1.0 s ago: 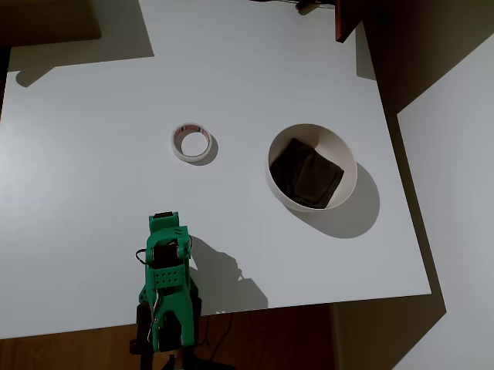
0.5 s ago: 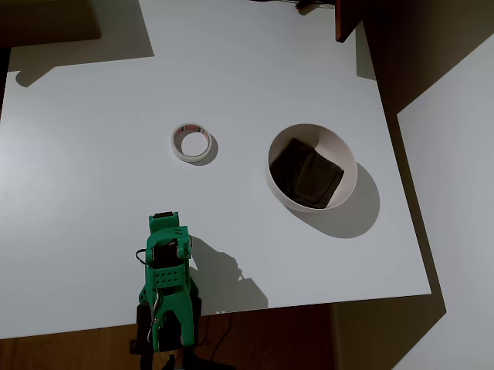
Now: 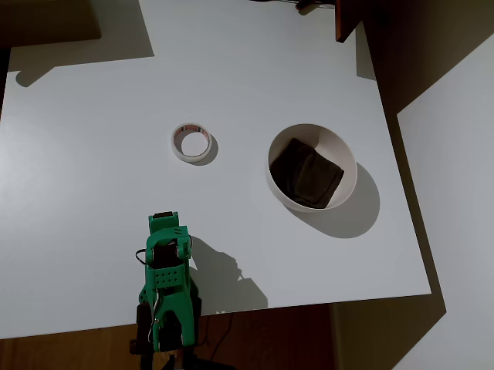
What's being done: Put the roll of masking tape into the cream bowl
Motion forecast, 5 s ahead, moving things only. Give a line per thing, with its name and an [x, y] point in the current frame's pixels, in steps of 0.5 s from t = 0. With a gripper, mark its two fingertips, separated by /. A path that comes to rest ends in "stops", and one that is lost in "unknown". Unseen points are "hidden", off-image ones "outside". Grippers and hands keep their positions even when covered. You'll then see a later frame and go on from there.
roll of masking tape: [191, 143] [191, 143] [191, 143] [191, 143] [191, 143] [191, 143] [191, 144] [190, 142] [185, 133] [180, 125] [225, 123]
gripper: [167, 219]/[167, 219] [167, 218]/[167, 218] [181, 195]/[181, 195] [209, 172]/[217, 154] [205, 164]/[212, 144] [194, 165]/[199, 145] [192, 171]/[197, 153] [188, 169]/[189, 166] [185, 168]/[185, 165] [166, 145]/[167, 141] [215, 148]/[217, 144]

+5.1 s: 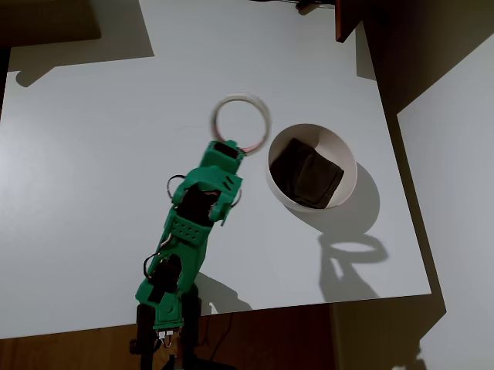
roll of masking tape: [241, 124] [316, 134] [327, 158] [315, 170] [306, 176] stops
gripper: [232, 148]/[234, 145] [302, 153]/[304, 151] [315, 176]/[317, 174] [305, 184]/[307, 181] [307, 181]/[308, 180] [275, 150]/[275, 150] [193, 143]/[193, 143] [166, 181]/[166, 181] [165, 201]/[165, 201] [167, 217]/[167, 217] [167, 219]/[167, 218]

